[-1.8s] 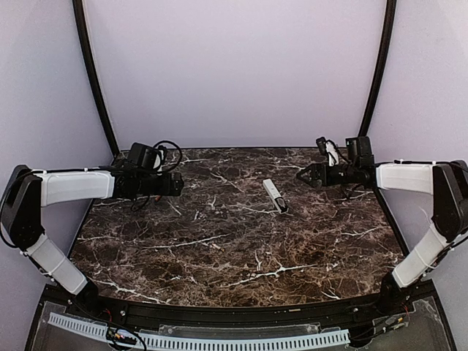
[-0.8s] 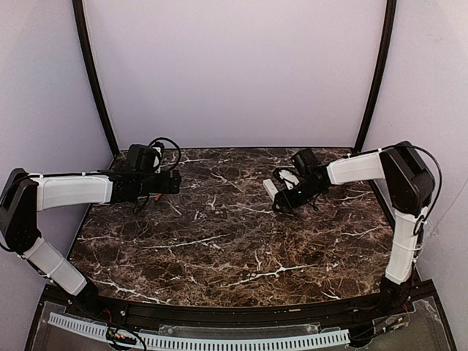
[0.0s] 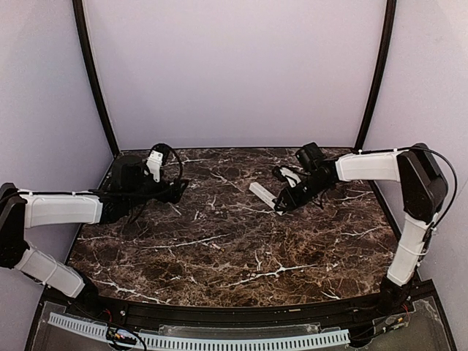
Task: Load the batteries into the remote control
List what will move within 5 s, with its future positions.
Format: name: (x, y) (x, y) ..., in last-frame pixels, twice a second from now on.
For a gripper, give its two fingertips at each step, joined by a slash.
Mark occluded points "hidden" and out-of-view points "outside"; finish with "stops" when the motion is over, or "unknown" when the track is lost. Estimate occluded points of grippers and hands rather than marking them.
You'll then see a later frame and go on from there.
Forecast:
white remote control: (266, 198) (259, 216) (252, 236) (253, 239) (254, 242) (255, 227) (254, 204) (253, 183) stops
white battery cover: (266, 197) (259, 215) (252, 234) (253, 238) (254, 240) (255, 226) (254, 203) (253, 183) stops
left gripper: (188, 184)/(186, 180) (219, 226)/(222, 210) (242, 242)/(247, 230) (249, 244)/(253, 232) (256, 246)/(258, 235) (243, 234)/(245, 224) (247, 217)/(241, 208) (250, 198)/(245, 193) (253, 194)/(247, 190) (254, 195)/(249, 192) (251, 195)/(244, 188)
right gripper: (276, 210)/(282, 203) (272, 226)/(278, 220) (264, 243)/(269, 236) (263, 244)/(268, 235) (262, 244)/(266, 233) (284, 193)/(288, 178) (282, 203)/(283, 189) (272, 185)/(270, 174) (262, 174)/(265, 167) (257, 168)/(262, 164) (256, 166)/(261, 163)

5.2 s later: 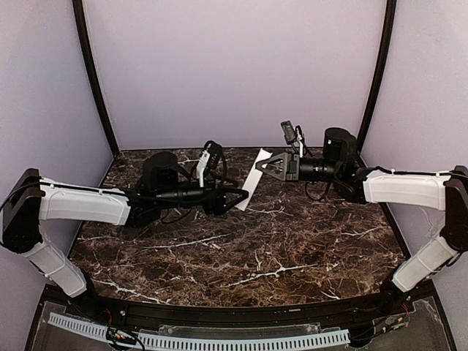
white remote control: (254, 180) (256, 177) (257, 176) (254, 189) (247, 207) (241, 226) (240, 227) (239, 225) (241, 220) (247, 206) (253, 187)
white battery cover: (254, 180) (256, 177) (257, 176) (254, 188) (247, 206) (241, 224) (239, 226) (238, 223) (241, 218) (247, 204) (254, 185)
left gripper: (249, 195)/(240, 184) (261, 199)/(253, 184) (259, 195)/(249, 182) (249, 204)/(242, 192) (238, 221)/(233, 208) (227, 237)/(225, 224) (226, 239)/(223, 226) (226, 236)/(223, 222) (223, 223)/(218, 207) (220, 196)/(213, 185) (227, 176)/(225, 173)
right gripper: (256, 166)/(261, 162) (260, 167)/(264, 163) (260, 167)/(265, 164) (260, 185)/(265, 174) (258, 213)/(264, 195) (256, 241)/(263, 216) (253, 239)/(261, 218) (253, 233)/(262, 217) (257, 229)/(266, 214) (264, 218)/(273, 205) (266, 203)/(277, 191)

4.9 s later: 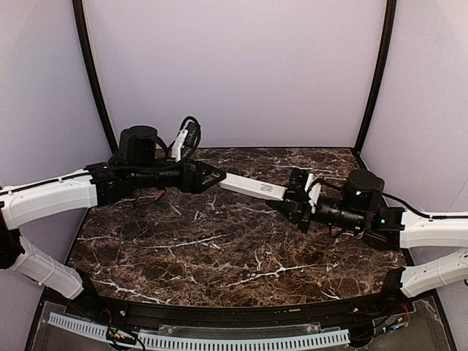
white remote control: (253, 187) (251, 189) (250, 188) (252, 187) (253, 186) (249, 188) (250, 194) (254, 195) (267, 198) (277, 194) (276, 198)
white battery cover: (254, 185) (252, 186) (251, 186) (252, 185) (254, 184) (250, 186) (257, 190) (253, 185) (238, 169) (238, 185) (250, 212)
left gripper: (226, 176)/(223, 173) (232, 177)/(235, 173) (231, 181)/(229, 176) (230, 180)/(227, 176) (228, 180)/(225, 176) (225, 179)/(223, 175) (227, 180)/(226, 175) (222, 176)/(221, 172) (210, 165)/(208, 162) (218, 182)/(217, 179) (232, 204)/(232, 201)
right gripper: (266, 203)/(277, 191) (265, 203)/(276, 192) (264, 203)/(276, 191) (264, 202)/(276, 191) (265, 201)/(277, 190) (263, 203)/(274, 192) (261, 206)/(273, 196) (265, 208)/(277, 198) (277, 212)/(289, 201) (287, 208)/(299, 198) (286, 212)/(299, 201)

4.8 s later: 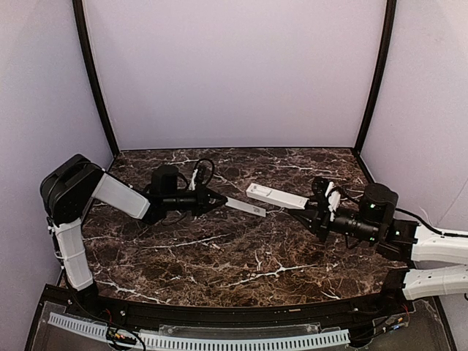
white remote control: (277, 197) (273, 201) (266, 210) (254, 220) (244, 232) (240, 242) (238, 245) (241, 214) (243, 188) (244, 179) (247, 183)
white battery cover: (244, 207) (264, 221) (272, 228) stops
left gripper: (227, 201)/(227, 198) (242, 211)/(244, 206) (238, 209)/(242, 201) (227, 214)/(232, 208) (219, 227)/(227, 224) (217, 243)/(225, 237) (220, 253)/(222, 245) (228, 226)/(226, 221) (234, 203)/(230, 199) (238, 194)/(234, 190) (241, 198)/(238, 194)
right gripper: (287, 211)/(300, 200) (284, 214)/(296, 203) (280, 222)/(291, 210) (272, 229)/(283, 214) (265, 238)/(275, 221) (261, 247)/(271, 227) (259, 250)/(263, 227) (264, 219)/(273, 193) (263, 195)/(272, 176) (256, 177)/(262, 170) (252, 166)/(257, 162)

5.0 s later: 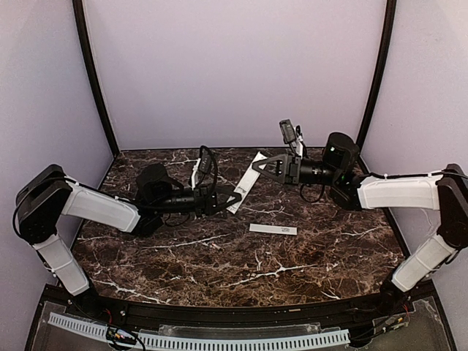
white remote control: (247, 183) (254, 179) (265, 179) (267, 187) (267, 192) (268, 193) (268, 193) (266, 196) (263, 199) stops
orange battery: hidden hidden (159, 196) (159, 196) (159, 196) (159, 196) (160, 197) (166, 195) (205, 176) (231, 189) (256, 201)
left gripper: (241, 198)/(238, 194) (225, 191)/(227, 184) (197, 166)/(196, 163) (177, 184)/(180, 182) (167, 189)/(171, 187) (159, 193)/(165, 191) (159, 198)/(163, 197) (165, 197)/(169, 195) (208, 179)/(206, 175) (234, 192)/(232, 187) (258, 203)/(256, 199)
right gripper: (252, 166)/(257, 162) (260, 163)/(265, 160) (271, 162)/(276, 159) (271, 171)/(276, 168) (271, 175)/(276, 172) (271, 176)/(276, 173) (271, 177)/(276, 174) (269, 180)/(273, 177) (267, 183)/(271, 180) stops

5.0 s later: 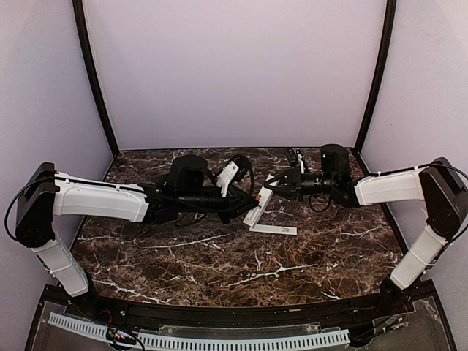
orange battery: (256, 200) (255, 203) (254, 205) (255, 208) (254, 212) stops
left gripper: (258, 203)/(256, 199) (257, 206)/(254, 202) (257, 207)/(254, 203) (255, 211)/(253, 207) (253, 212)/(251, 209) (255, 212)/(253, 209) (261, 213)/(259, 210) (262, 214)/(260, 211) (260, 213)/(257, 210) (258, 212)/(256, 209) (254, 212)/(252, 209)

